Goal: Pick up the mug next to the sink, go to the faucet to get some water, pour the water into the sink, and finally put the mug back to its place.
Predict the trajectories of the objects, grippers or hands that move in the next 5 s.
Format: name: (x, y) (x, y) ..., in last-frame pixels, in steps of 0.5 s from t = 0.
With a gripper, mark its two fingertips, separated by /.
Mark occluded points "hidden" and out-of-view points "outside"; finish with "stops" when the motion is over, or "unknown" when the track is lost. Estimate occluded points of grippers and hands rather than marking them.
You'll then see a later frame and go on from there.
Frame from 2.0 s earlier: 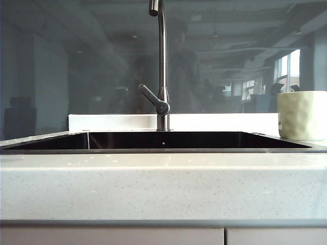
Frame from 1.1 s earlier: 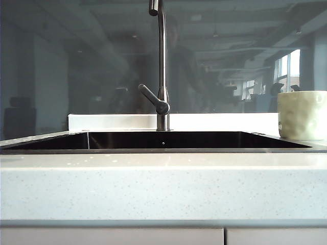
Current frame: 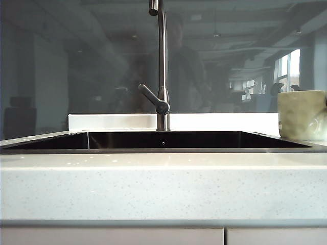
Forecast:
pale yellow mug: (304, 115) (306, 115) (304, 100) (274, 53) (195, 5) (170, 21) (161, 27) (155, 26) (154, 23) (154, 19) (154, 19)
robot's left gripper: outside outside outside outside (69, 42)/(73, 39) (121, 91)/(129, 79) (139, 90)/(144, 78) (145, 90)/(150, 78) (146, 87)/(148, 73) (147, 84)/(145, 69) (146, 79)/(146, 67)
robot's right gripper: outside outside outside (291, 34)/(293, 35) (219, 1)/(221, 2) (191, 26)/(194, 26) (185, 36)/(187, 37) (180, 30)/(182, 30) (179, 27)/(182, 27) stops

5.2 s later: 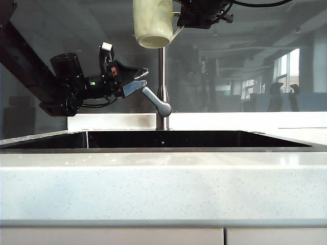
pale yellow mug: (154, 19) (154, 20) (154, 21) (154, 22) (154, 23) (167, 27) (187, 39) (207, 51) (212, 50) (212, 47) (208, 45)
robot's left gripper: (146, 82)/(147, 71) (143, 96)/(150, 86) (141, 96)/(149, 87) (138, 93)/(149, 87) (135, 93)/(147, 85) (128, 75)/(132, 66) (113, 77)/(116, 63) stops
robot's right gripper: (179, 24)/(182, 25) (179, 25)/(182, 26) (180, 25)/(182, 26) (179, 26)/(182, 27) (179, 26)/(182, 27) (183, 35)/(185, 36) (202, 26)/(204, 25) (208, 26)/(209, 25) (204, 25)/(205, 22) (197, 22)/(196, 19) (188, 20)/(187, 17)

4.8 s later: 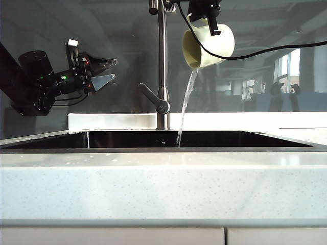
pale yellow mug: (208, 45) (207, 44) (206, 54) (231, 73) (268, 91) (297, 102) (299, 110) (300, 111) (302, 114) (303, 115) (305, 115)
robot's left gripper: (115, 76)/(117, 61) (115, 76)/(117, 61) (115, 76)/(116, 61) (116, 77)/(116, 60) (118, 76)/(119, 60) (120, 77)/(120, 60) stops
robot's right gripper: (189, 20)/(189, 17) (188, 20)/(188, 17) (206, 26)/(208, 24) (242, 65)/(244, 64) (298, 85)/(302, 85) outside outside outside outside outside outside

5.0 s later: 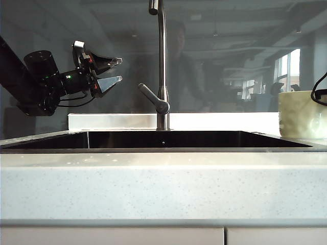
robot's left gripper: (122, 78)/(122, 61) (123, 77)/(121, 58) (120, 54)/(119, 50) (110, 5)/(109, 3) outside outside outside outside outside stops

